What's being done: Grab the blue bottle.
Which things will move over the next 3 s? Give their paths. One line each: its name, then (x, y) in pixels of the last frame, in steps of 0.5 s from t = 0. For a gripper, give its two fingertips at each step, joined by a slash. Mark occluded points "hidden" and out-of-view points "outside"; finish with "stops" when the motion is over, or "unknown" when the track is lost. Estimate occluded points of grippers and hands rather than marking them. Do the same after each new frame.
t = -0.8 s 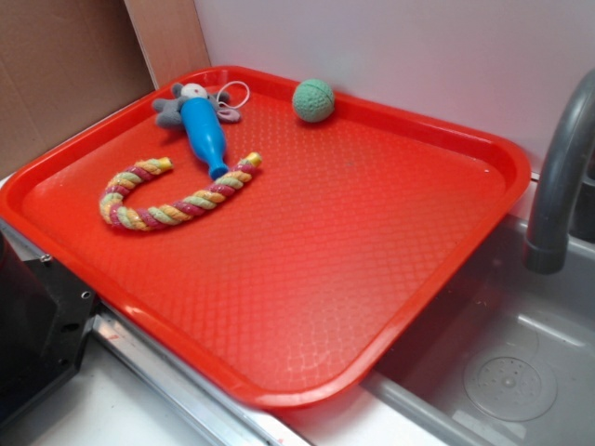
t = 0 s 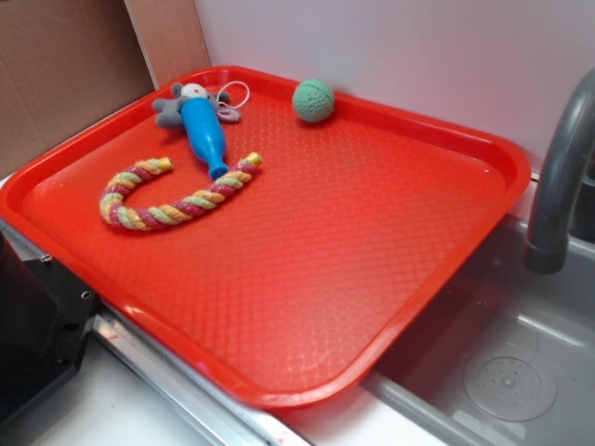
blue bottle: (205, 136) (205, 136) (205, 136) (209, 130) (216, 119) (223, 109) (227, 103)
robot's right gripper: outside (66, 9)/outside (140, 73)/(206, 47) (193, 132)/(253, 109) (206, 150)/(258, 131) (207, 147)/(256, 135) (213, 85)/(264, 82)

